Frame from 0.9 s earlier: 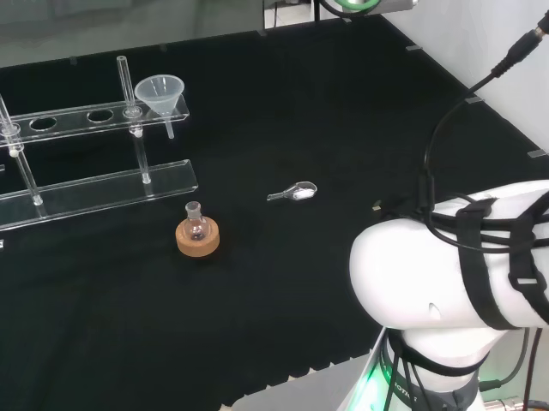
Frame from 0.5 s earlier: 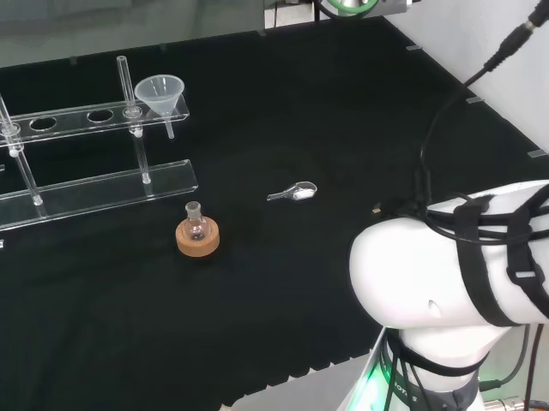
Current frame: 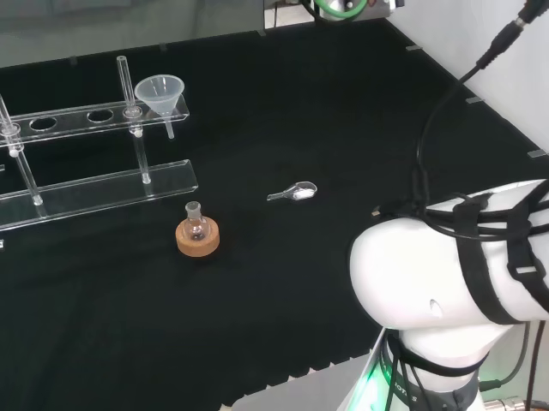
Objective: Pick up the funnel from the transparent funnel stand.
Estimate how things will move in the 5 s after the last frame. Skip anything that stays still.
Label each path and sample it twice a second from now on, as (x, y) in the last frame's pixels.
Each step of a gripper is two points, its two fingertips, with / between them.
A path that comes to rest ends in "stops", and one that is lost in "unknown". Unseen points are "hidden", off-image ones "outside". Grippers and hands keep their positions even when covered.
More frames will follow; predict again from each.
robot gripper: outside outside (180, 14)/(202, 0) (165, 31)/(188, 0) (148, 39)/(171, 0) (130, 46)/(154, 0) (112, 62)/(136, 7) (107, 84)/(129, 27) (111, 103)/(131, 46) (119, 113)/(137, 57) (127, 111)/(145, 57)

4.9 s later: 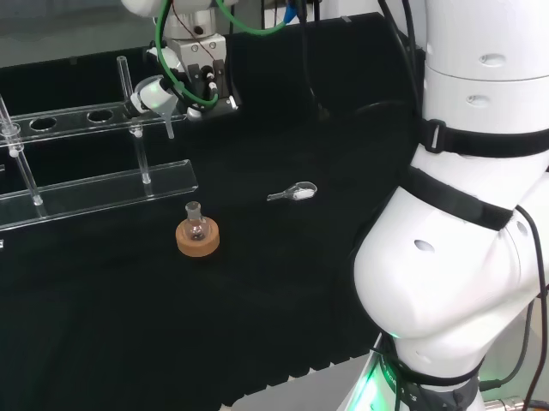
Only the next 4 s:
robot gripper: (127, 110)/(145, 57) (126, 114)/(144, 60) (127, 115)/(147, 61) (131, 115)/(152, 63) (132, 114)/(154, 65) (134, 113)/(156, 67) (135, 110)/(156, 67) (132, 105)/(154, 62) (130, 102)/(152, 58)

